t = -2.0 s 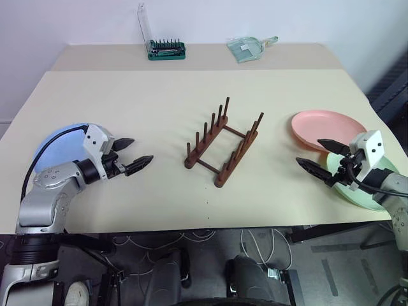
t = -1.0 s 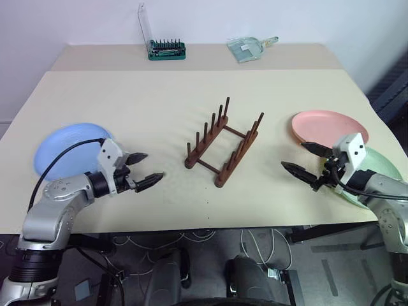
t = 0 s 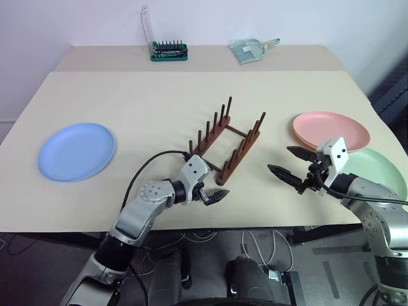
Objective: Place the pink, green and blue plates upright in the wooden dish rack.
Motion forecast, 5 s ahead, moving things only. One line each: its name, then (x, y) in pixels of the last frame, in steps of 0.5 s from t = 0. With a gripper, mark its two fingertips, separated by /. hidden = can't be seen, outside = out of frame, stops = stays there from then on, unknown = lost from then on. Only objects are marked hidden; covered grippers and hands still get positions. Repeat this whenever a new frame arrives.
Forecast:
wooden dish rack: (223, 145) (221, 135) (231, 140) (247, 143) (248, 144) (245, 142) (242, 133) stops
pink plate: (330, 131) (330, 131) (330, 131) (330, 131) (330, 131) (330, 131) (330, 131) (330, 131) (330, 131) (331, 125) (332, 111)
left gripper: (229, 191)/(214, 169) (217, 174)/(209, 165) (207, 174)/(202, 164) (213, 175)/(209, 165) (195, 184)/(194, 179) (216, 176)/(214, 173) (208, 162)/(207, 159) (203, 161)/(202, 159) (198, 162)/(197, 160) (195, 169)/(193, 167) (197, 166)/(196, 165)
right gripper: (267, 165)/(286, 147) (268, 165)/(288, 147) (276, 175)/(295, 157) (282, 179)/(301, 165) (287, 177)/(289, 173) (275, 166)/(277, 163) (268, 157)/(270, 154) (283, 155)/(289, 147) (304, 153)/(313, 139) (307, 147)/(325, 130) (314, 132)/(327, 120)

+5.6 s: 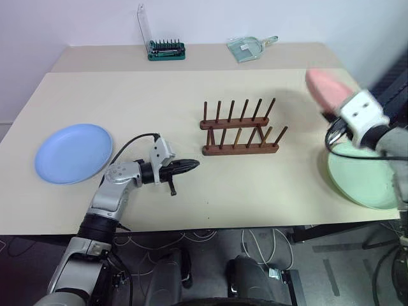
pink plate: (334, 95) (293, 50) (297, 68) (291, 88) (284, 105) (282, 108) stops
green plate: (366, 177) (366, 177) (366, 177) (366, 177) (366, 177) (366, 177) (366, 177) (370, 175) (377, 144) (355, 33) (237, 46)
left gripper: (200, 163)/(198, 161) (195, 146)/(194, 144) (200, 145)/(199, 143) (202, 141)/(201, 139) (203, 139)/(202, 136) (207, 135)/(206, 133) (212, 147)/(211, 145) (214, 155)/(213, 152) (214, 156)/(212, 153) (213, 155)/(212, 153) (208, 153)/(207, 151)
right gripper: (322, 113)/(329, 108) (291, 59)/(294, 56) (299, 69)/(303, 66) (294, 82)/(297, 79) (288, 91)/(291, 88) (312, 83)/(331, 85) (333, 141)/(361, 131) (333, 181)/(351, 170) (344, 155)/(351, 150) (321, 60)/(333, 55) (236, 62)/(250, 57)

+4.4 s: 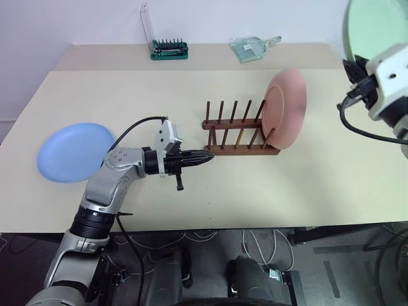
green plate: (385, 31) (234, 41) (251, 65) (252, 80) (251, 92) (251, 106) stops
blue plate: (75, 153) (75, 153) (75, 153) (75, 153) (75, 153) (75, 153) (75, 153) (75, 153) (75, 153) (79, 148) (113, 105)
left gripper: (214, 156)/(213, 153) (209, 154)/(208, 151) (206, 152)/(205, 149) (205, 151)/(204, 149) (206, 151)/(205, 149) (205, 150)/(204, 148) (204, 148)/(203, 146) (155, 135)/(149, 123) (70, 161)/(78, 147) (54, 165)/(54, 156) (81, 116)/(78, 109)
right gripper: (343, 61)/(354, 55) (232, 60)/(247, 54) (251, 71)/(260, 69) (252, 79)/(260, 79) (251, 89)/(260, 89) (247, 91)/(257, 93) (250, 85)/(270, 80) (229, 101)/(253, 69) (204, 122)/(220, 86) (200, 133)/(214, 98) (203, 135)/(217, 99)

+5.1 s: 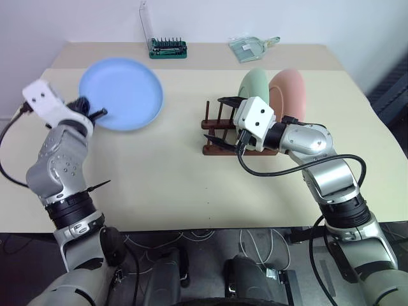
blue plate: (121, 94) (176, 47) (194, 51) (194, 55) (197, 57) (202, 60) (209, 74) (212, 88) (215, 102) (217, 108) (217, 109)
left gripper: (88, 104)/(85, 98) (136, 42)/(133, 36) (153, 38)/(151, 32) (132, 20)/(112, 20) (129, 38)/(99, 36) (166, 120)/(144, 104) (182, 158)/(165, 136) (183, 159)/(166, 137) stops
right gripper: (203, 135)/(217, 99) (197, 120)/(205, 82) (197, 109)/(198, 94) (199, 106)/(197, 99) (198, 101)/(199, 95) (196, 89)/(205, 85) (201, 92)/(213, 90) (203, 99)/(217, 97) (205, 105)/(221, 104) (205, 101)/(229, 93) (227, 99)/(253, 84)

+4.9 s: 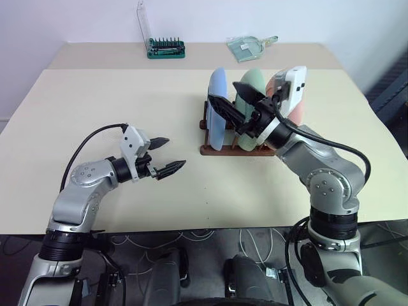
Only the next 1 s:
left gripper: (186, 161)/(170, 140) (177, 154)/(159, 135) (152, 166)/(135, 148)
right gripper: (208, 96)/(232, 83) (304, 113)/(336, 89) (315, 158)/(342, 141)

